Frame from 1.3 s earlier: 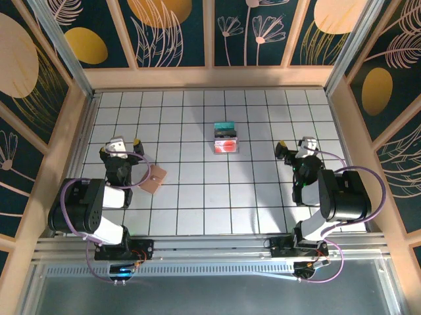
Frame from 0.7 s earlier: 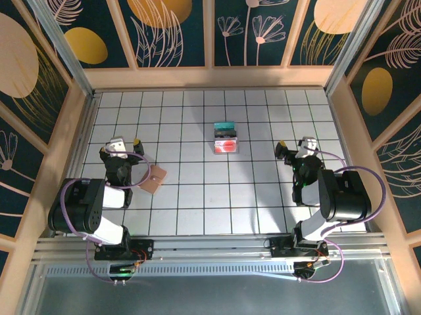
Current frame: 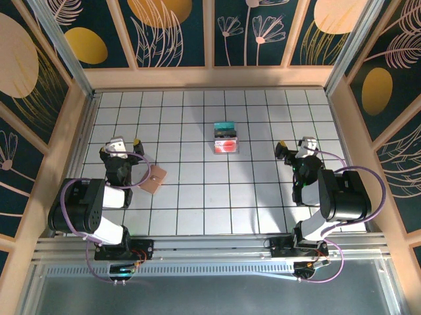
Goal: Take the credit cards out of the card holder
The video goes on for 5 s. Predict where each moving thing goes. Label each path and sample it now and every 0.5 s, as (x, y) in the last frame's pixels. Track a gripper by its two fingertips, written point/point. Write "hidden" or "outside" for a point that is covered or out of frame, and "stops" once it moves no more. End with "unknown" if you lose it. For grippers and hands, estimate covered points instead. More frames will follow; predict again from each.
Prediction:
pink leather card wallet: (153, 179) (153, 179) (153, 179) (153, 179) (153, 179) (154, 179) (158, 179) (162, 179) (166, 174) (170, 169) (183, 154)
robot's left gripper: (110, 145)/(134, 140) (111, 143)/(134, 139) (106, 135)/(130, 130) (118, 154)/(138, 144) (134, 174)/(155, 166) (144, 176)/(166, 174) (145, 177)/(168, 177) (154, 181)/(172, 177) (153, 181)/(173, 177) (160, 175)/(175, 173) (179, 152)/(192, 154)
robot's right gripper: (283, 141)/(305, 144) (283, 141)/(305, 143) (288, 136)/(311, 140) (297, 128)/(318, 137) (303, 127)/(322, 138) (304, 128)/(323, 140) (304, 128)/(324, 140) (304, 128)/(323, 140) (304, 128)/(324, 140) (298, 126)/(317, 138) (245, 117)/(259, 124)

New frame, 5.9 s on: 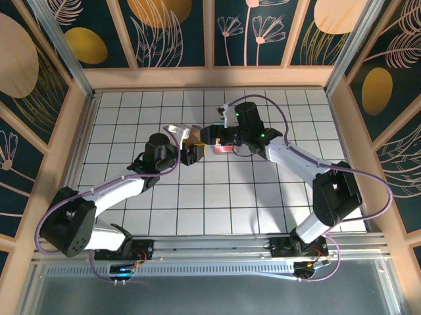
pink leather card wallet: (194, 138) (195, 138) (207, 132) (218, 132) (223, 138) (225, 140) (224, 139) (221, 134) (218, 129) (215, 129) (209, 126)
robot's left gripper: (192, 140)/(204, 145) (193, 140)/(204, 145) (190, 133)/(207, 142) (191, 125)/(204, 130) (206, 132)/(212, 140) (215, 140)/(217, 146) (217, 143)/(218, 144) (213, 136)/(213, 137) (212, 132)/(214, 136) (212, 133)/(213, 134) (203, 131)/(204, 132)
robot's right gripper: (199, 137)/(210, 137) (198, 138)/(202, 138) (209, 131)/(210, 131) (231, 127)/(232, 126) (232, 133)/(232, 132) (230, 136)/(230, 135) (229, 136)/(229, 133) (227, 128)/(229, 127) (223, 123)/(224, 123) (221, 123)/(222, 123) (231, 117)/(237, 117)

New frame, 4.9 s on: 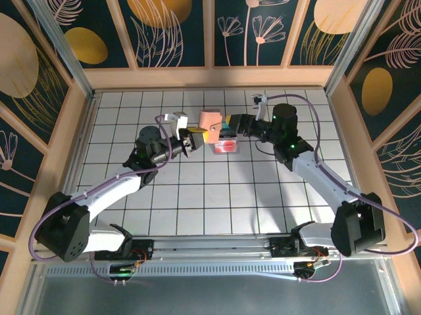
robot's right gripper: (226, 118)/(232, 118) (226, 122)/(233, 123) (210, 126)/(217, 126) (205, 127)/(214, 128) (206, 127)/(211, 127) (211, 126)/(211, 126) (215, 125)/(221, 126) (220, 124)/(235, 125) (218, 124)/(227, 123) (225, 126)/(231, 124) (229, 128)/(234, 126)

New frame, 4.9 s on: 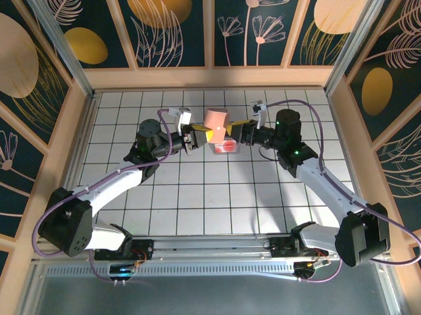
robot's left gripper: (211, 130)/(211, 131) (213, 132)/(213, 133) (213, 132)/(214, 133) (214, 132)/(214, 133) (214, 130)/(218, 138) (211, 128)/(219, 135) (211, 127)/(220, 133) (209, 128)/(218, 133) stops
robot's right gripper: (228, 127)/(233, 125) (228, 130)/(232, 127) (226, 132)/(228, 130) (225, 132)/(226, 131) (225, 131)/(226, 131) (226, 129)/(226, 129) (222, 130)/(223, 130) stops

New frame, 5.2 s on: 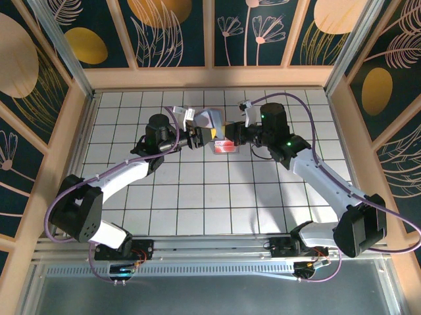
pink leather card wallet: (209, 125) (210, 125) (211, 126) (213, 126) (215, 126) (217, 126) (218, 126) (218, 126) (219, 126) (217, 126) (215, 128)
robot's right gripper: (223, 129)/(224, 129) (223, 128)/(226, 127) (214, 129)/(225, 125) (220, 126)/(222, 125) (223, 124)/(224, 124) (224, 124)/(226, 123) (225, 124)/(227, 124) (221, 124)/(228, 123) (216, 128)/(228, 125) (224, 126)/(225, 126) (222, 129)/(222, 128)

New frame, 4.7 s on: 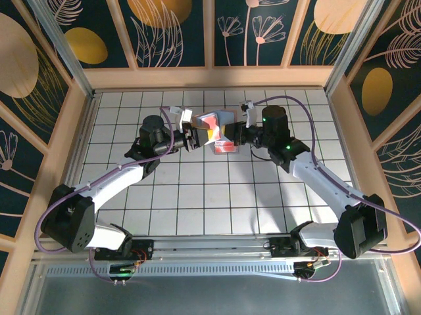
pink leather card wallet: (216, 127) (215, 129) (218, 144) (221, 159) (223, 166) (225, 168) (227, 168) (227, 166) (225, 161) (226, 158) (228, 163)
robot's left gripper: (209, 128)/(212, 131) (210, 131)/(211, 132) (207, 145)/(208, 146) (210, 161)/(212, 161) (216, 170)/(217, 170) (218, 171)/(220, 171) (221, 173)/(222, 172) (221, 168)/(222, 168) (217, 164)/(218, 163) (219, 160)/(220, 159) (221, 167)/(222, 167)
robot's right gripper: (222, 128)/(223, 128) (222, 130)/(224, 129) (232, 130)/(243, 130) (238, 134)/(251, 136) (237, 151)/(240, 151) (234, 170)/(234, 170) (242, 168)/(242, 168) (242, 165)/(242, 165) (240, 162)/(240, 162) (241, 159)/(241, 159) (244, 158)/(244, 158)

